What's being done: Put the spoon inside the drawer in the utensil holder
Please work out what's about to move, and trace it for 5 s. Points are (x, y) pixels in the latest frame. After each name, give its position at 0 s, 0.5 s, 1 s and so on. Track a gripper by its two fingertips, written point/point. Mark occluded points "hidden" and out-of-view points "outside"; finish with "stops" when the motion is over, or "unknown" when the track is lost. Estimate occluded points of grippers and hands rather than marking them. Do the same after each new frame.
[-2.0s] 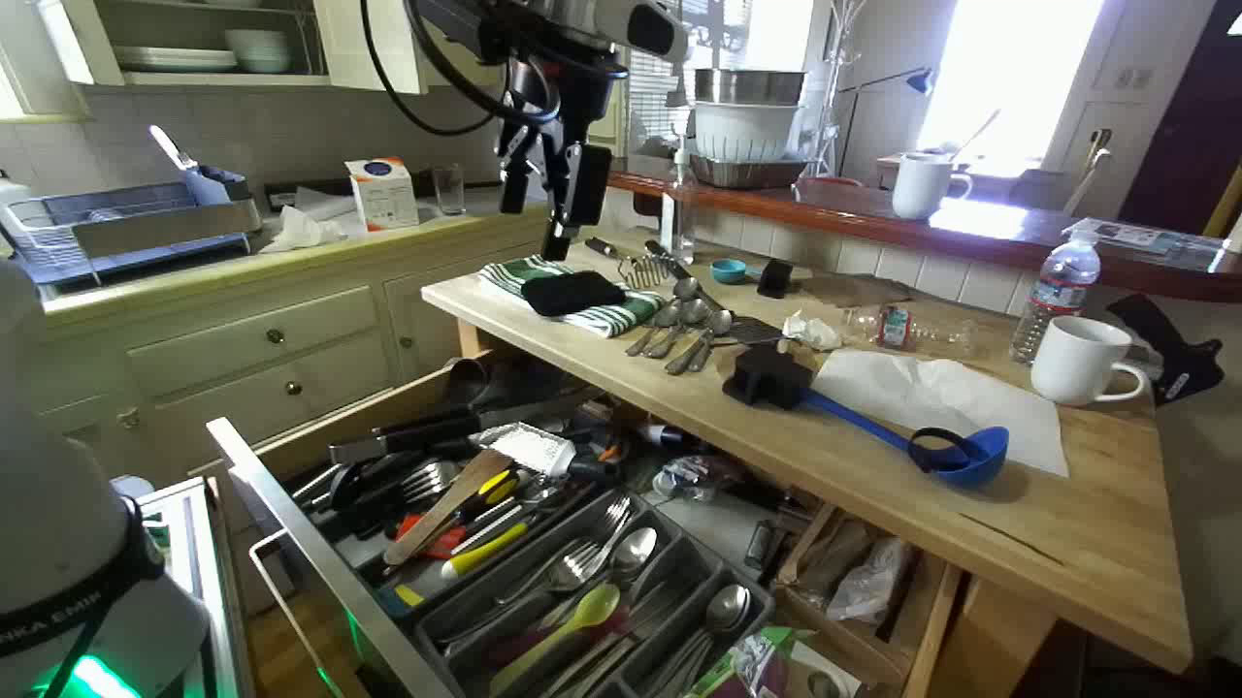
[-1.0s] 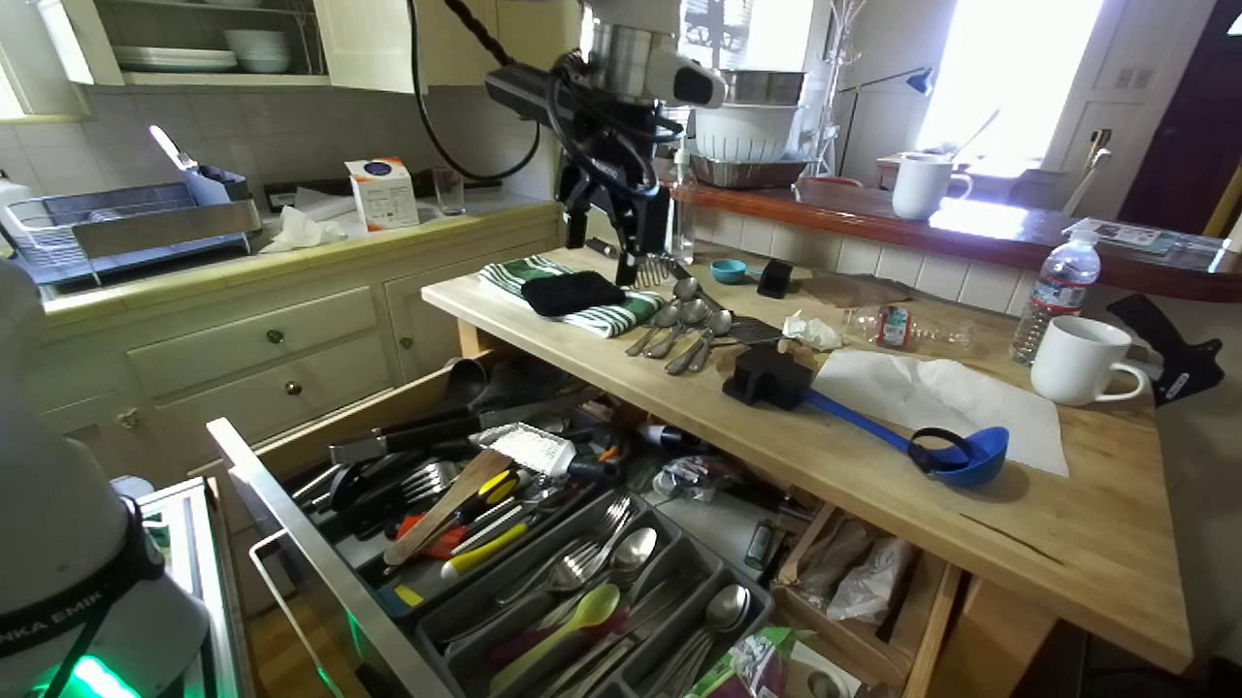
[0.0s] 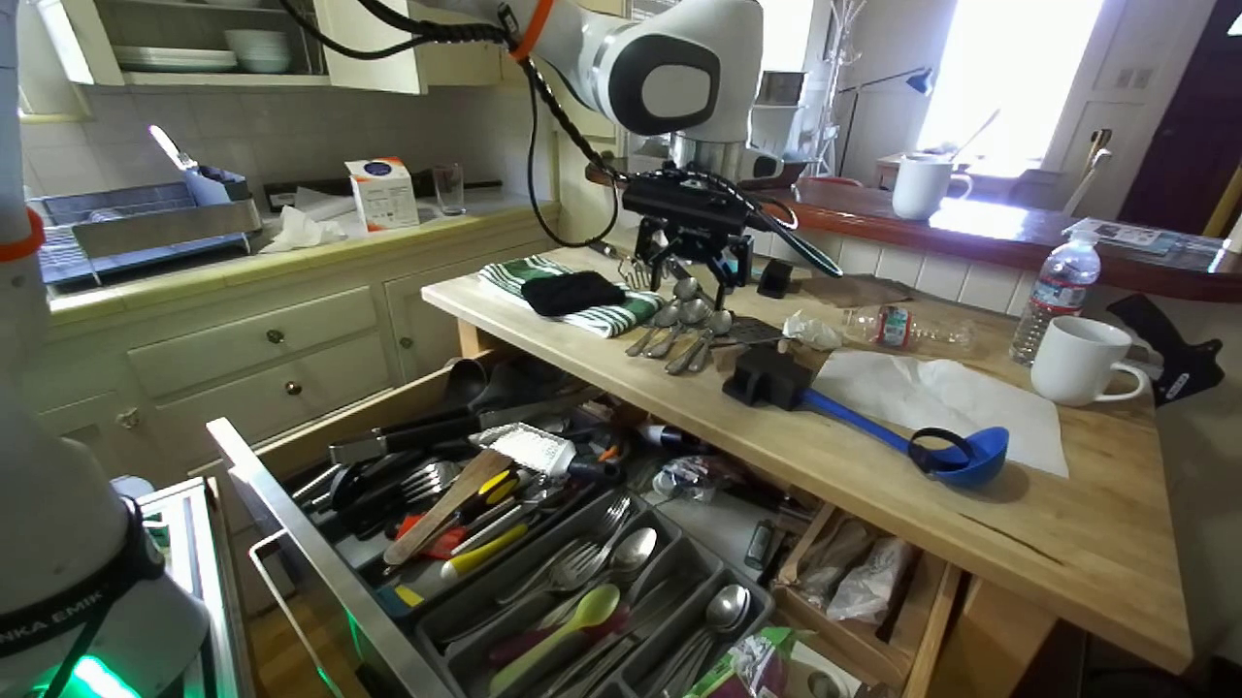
gripper: (717, 309)/(657, 292) (725, 318)/(666, 302) (739, 314)/(682, 303) (725, 335)/(694, 329) (720, 339)/(697, 334) (723, 341)/(706, 338) stops

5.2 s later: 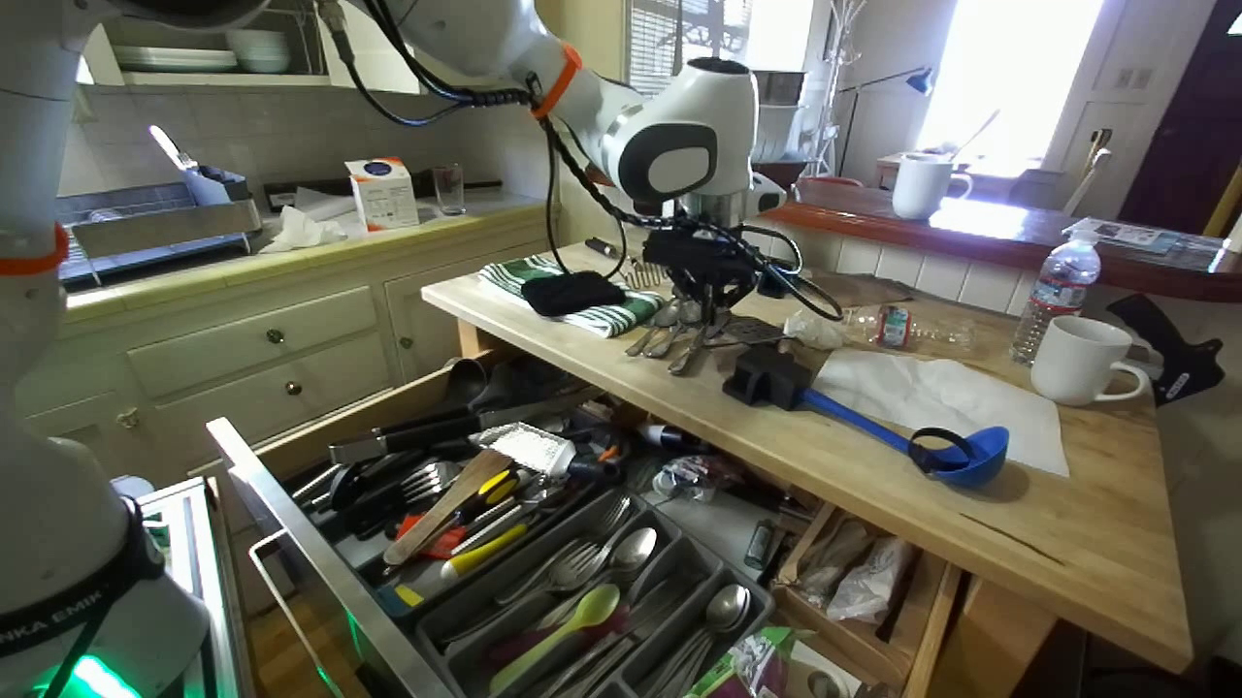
silver metal spoon: (704, 330) (683, 323) (645, 421) (610, 576) (628, 586) (645, 599) (658, 624) (678, 621) (693, 627) (699, 638) hidden
gripper: (712, 323)/(707, 322) (691, 311)/(686, 309) (648, 381)/(643, 378) (615, 562)/(610, 557) (629, 555)/(624, 550) (656, 594)/(650, 589) (651, 618)/(646, 613) (661, 609)/(656, 605) (687, 619)/(682, 615) (700, 637)/(695, 632) (696, 643)/(690, 638)

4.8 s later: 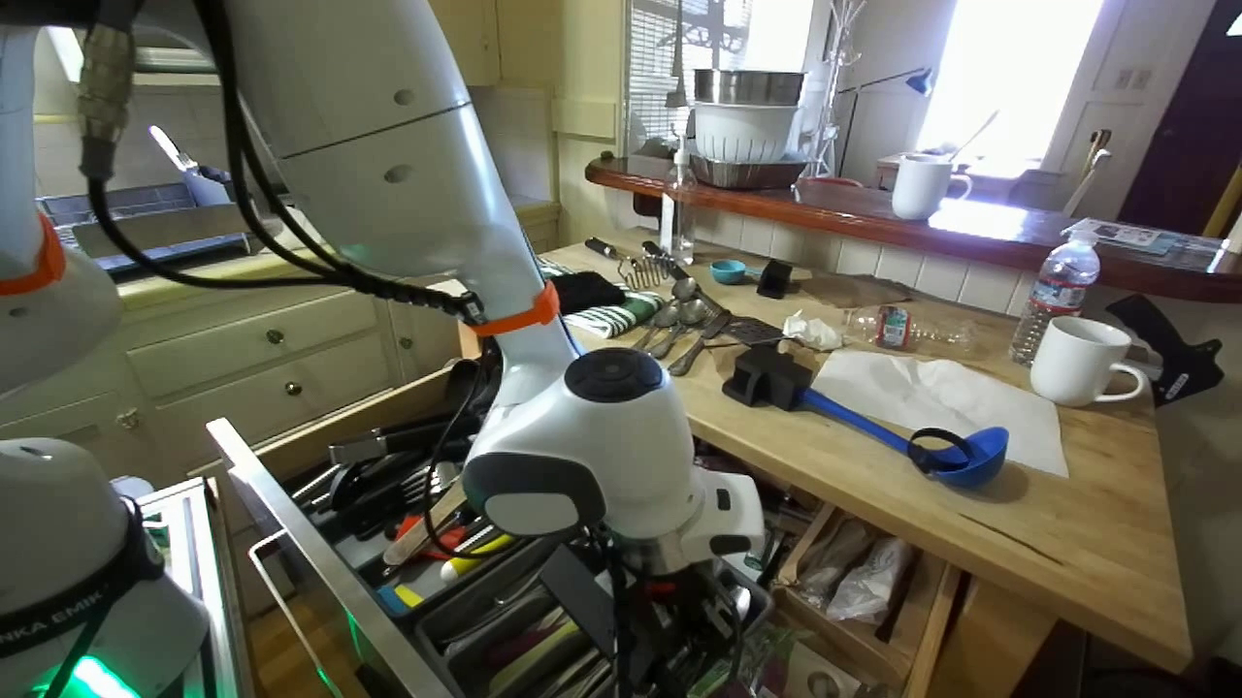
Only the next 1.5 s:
gripper: (698, 642)/(693, 638) (717, 639)/(690, 618) (725, 506)/(666, 472) (606, 374)/(545, 350)

